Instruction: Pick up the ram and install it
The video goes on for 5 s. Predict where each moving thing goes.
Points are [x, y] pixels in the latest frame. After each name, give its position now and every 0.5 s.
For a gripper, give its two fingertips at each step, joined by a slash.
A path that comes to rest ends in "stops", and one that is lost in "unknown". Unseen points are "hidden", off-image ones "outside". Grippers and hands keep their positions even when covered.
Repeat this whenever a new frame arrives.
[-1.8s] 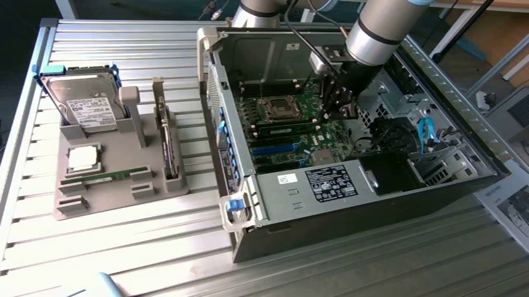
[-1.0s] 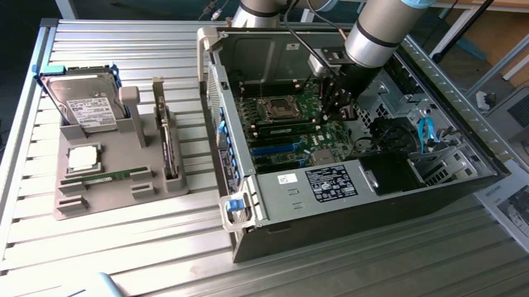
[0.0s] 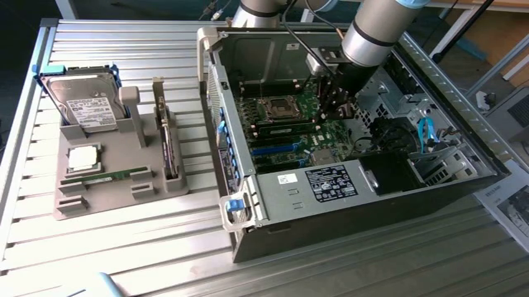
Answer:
black robot gripper: [315, 125]/[314, 121] [315, 125]/[314, 122] [315, 125]/[314, 122] [315, 125]/[314, 122] [315, 123]/[315, 120] [317, 121]/[316, 118] [313, 121]/[313, 118] [308, 122]/[307, 118] [301, 122]/[300, 119] [294, 123]/[293, 120] [291, 123]/[290, 120]

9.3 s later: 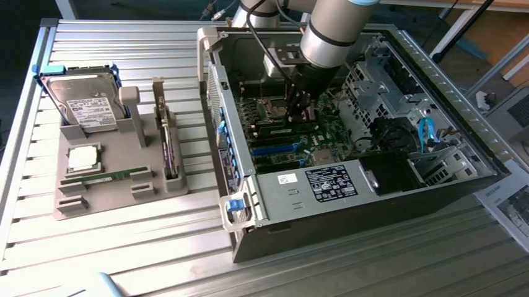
black robot gripper: [285, 127]/[284, 124] [286, 126]/[285, 123] [286, 125]/[285, 122] [286, 124]/[286, 121] [287, 123]/[286, 120] [285, 122]/[284, 119] [280, 122]/[279, 119] [274, 123]/[273, 120] [267, 123]/[267, 120] stops

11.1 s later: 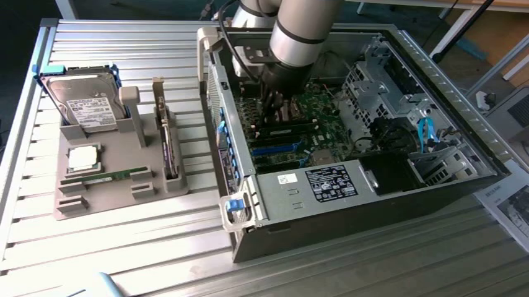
black robot gripper: [263, 126]/[262, 123] [263, 122]/[263, 119] [264, 119]/[263, 116] [265, 117]/[264, 114] [267, 117]/[266, 114] [268, 117]/[267, 114] [270, 117]/[269, 114] [272, 117]/[272, 114] [276, 117]/[275, 113] [279, 117]/[278, 113] [283, 116]/[282, 113]

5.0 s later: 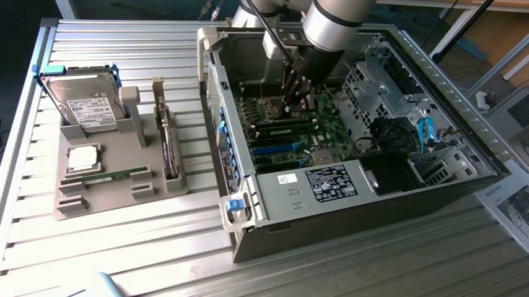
black robot gripper: [283, 116]/[282, 113] [286, 116]/[285, 113] [289, 116]/[288, 113] [291, 116]/[291, 112] [294, 114]/[293, 111] [296, 112]/[295, 109] [297, 108]/[296, 104] [299, 104]/[298, 101] stops

